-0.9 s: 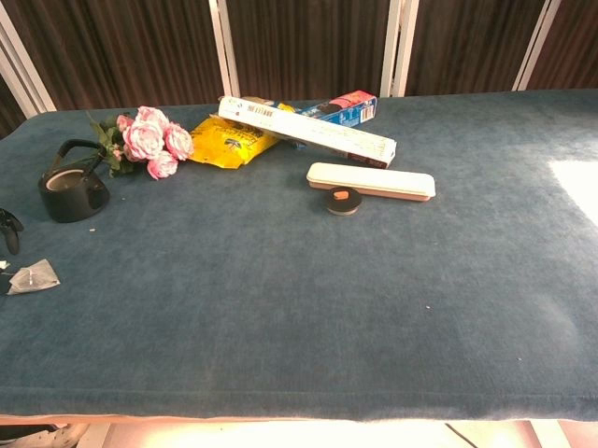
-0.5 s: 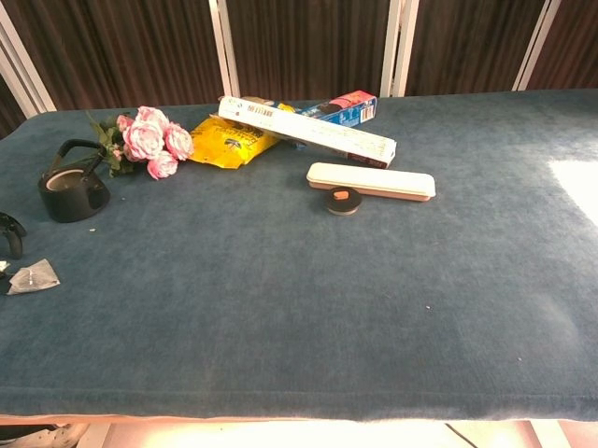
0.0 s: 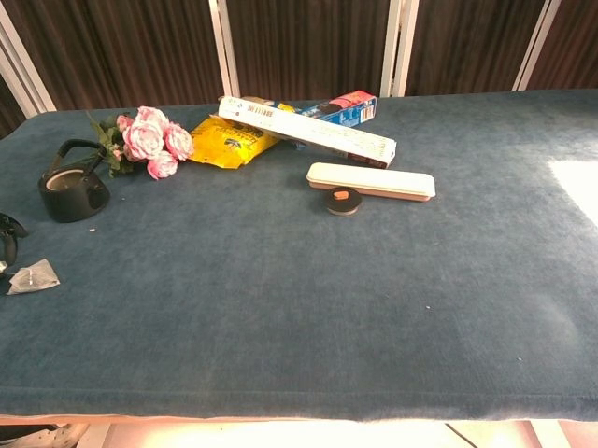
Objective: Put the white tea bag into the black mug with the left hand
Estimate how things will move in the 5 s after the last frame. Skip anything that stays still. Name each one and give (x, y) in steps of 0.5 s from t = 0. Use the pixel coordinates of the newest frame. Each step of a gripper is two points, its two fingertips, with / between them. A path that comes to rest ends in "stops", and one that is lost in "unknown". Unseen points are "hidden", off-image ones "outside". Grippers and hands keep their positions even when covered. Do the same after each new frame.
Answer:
white tea bag: (34, 278) (34, 278) (34, 278) (34, 278) (28, 275) (36, 226) (47, 177) (49, 178) (71, 197) stops
left gripper: (8, 265)/(5, 272) (5, 268)/(2, 273) (1, 268)/(1, 272) outside outside outside outside (0, 77)/(0, 81) (9, 108)/(6, 114) (11, 174)/(8, 179) (40, 161)/(0, 196)

